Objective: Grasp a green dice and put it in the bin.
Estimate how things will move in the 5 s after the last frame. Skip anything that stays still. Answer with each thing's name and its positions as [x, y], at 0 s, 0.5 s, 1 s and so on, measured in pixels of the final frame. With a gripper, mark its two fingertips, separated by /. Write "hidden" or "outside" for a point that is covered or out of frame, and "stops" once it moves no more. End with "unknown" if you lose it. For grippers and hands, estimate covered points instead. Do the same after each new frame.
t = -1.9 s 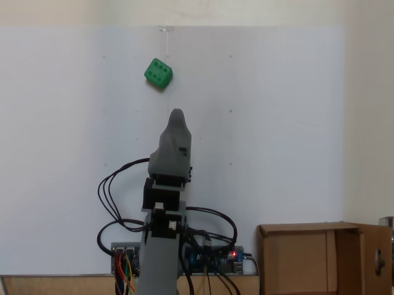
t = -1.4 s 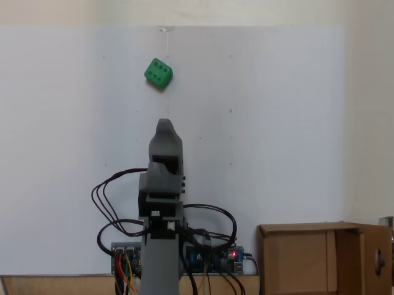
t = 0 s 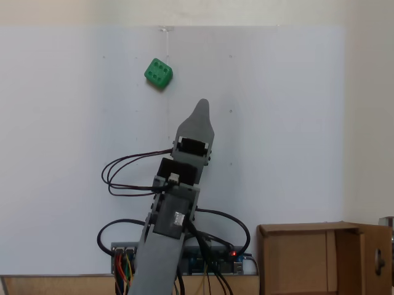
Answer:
gripper: [202, 96]/[195, 120] [205, 99]/[196, 126] [197, 65]/[188, 98] [193, 89]/[185, 121] [183, 119]/[168, 151] [166, 88]/[147, 119] [166, 82]/[147, 111] [155, 70]/[138, 100] [156, 56]/[138, 87] [154, 57]/[139, 82] [151, 39]/[135, 65]

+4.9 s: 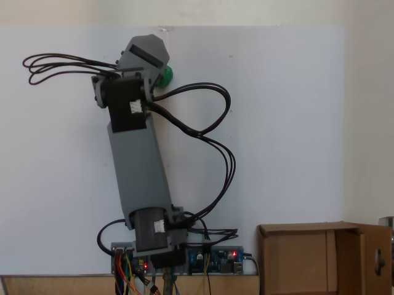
gripper: [150, 38]/[135, 64] [155, 42]/[139, 68] [164, 43]/[147, 68] [164, 43]/[147, 68] [161, 42]/[144, 69] [163, 41]/[144, 71] [166, 59]/[148, 87] [165, 50]/[147, 78] [165, 48]/[147, 76] [165, 49]/[148, 76] [167, 56]/[150, 82]

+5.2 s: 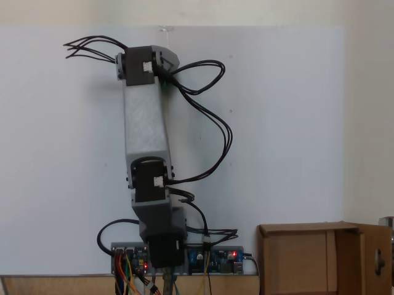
green dice: [159, 74] [159, 74] [159, 74] [189, 71] [230, 67] [306, 178] [338, 275] [333, 278] [301, 253] [293, 247] [293, 247]
gripper: [167, 57]/[151, 82] [170, 55]/[154, 79] [163, 67]/[155, 80] [173, 24]/[162, 38] [246, 62]/[228, 71] [345, 168]/[322, 167] [361, 288]/[338, 277] outside/[333, 288] [355, 292]/[315, 275] outside/[345, 272] outside/[352, 100]

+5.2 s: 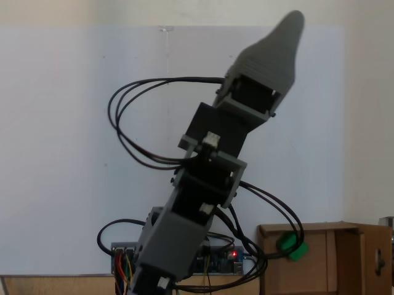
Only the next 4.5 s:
gripper: [306, 14]/[276, 40] outside/[147, 18] outside/[152, 28] [151, 57]/[158, 75] [155, 77]/[161, 89] [158, 89]/[163, 95] [158, 107]/[163, 106] [156, 129]/[161, 114] stops

